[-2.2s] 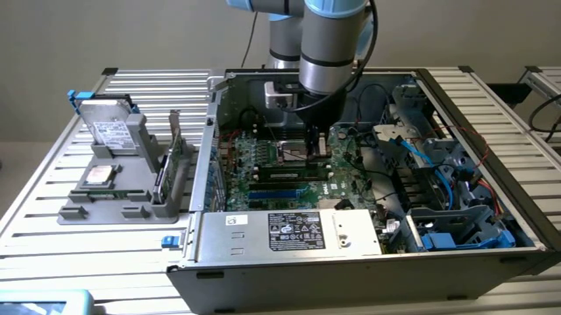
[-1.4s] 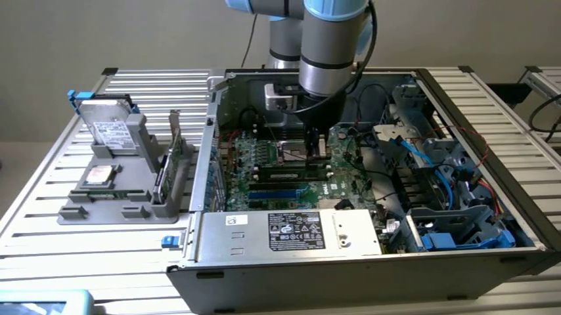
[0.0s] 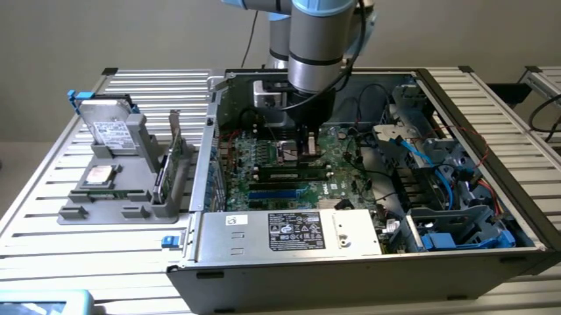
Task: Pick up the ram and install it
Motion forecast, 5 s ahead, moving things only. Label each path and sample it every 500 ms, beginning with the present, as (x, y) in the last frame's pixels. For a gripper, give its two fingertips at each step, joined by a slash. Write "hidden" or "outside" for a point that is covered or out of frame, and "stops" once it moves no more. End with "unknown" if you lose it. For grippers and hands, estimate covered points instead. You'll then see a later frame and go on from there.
gripper: (302, 168)/(302, 168) (294, 168)/(294, 168) (287, 168)/(287, 168) (286, 168)/(286, 168) (286, 168)/(286, 168) (286, 168)/(286, 168) (286, 169)/(286, 169) (286, 170)/(286, 170) (286, 170)/(286, 170) (287, 168)/(287, 168) (291, 167)/(291, 167)

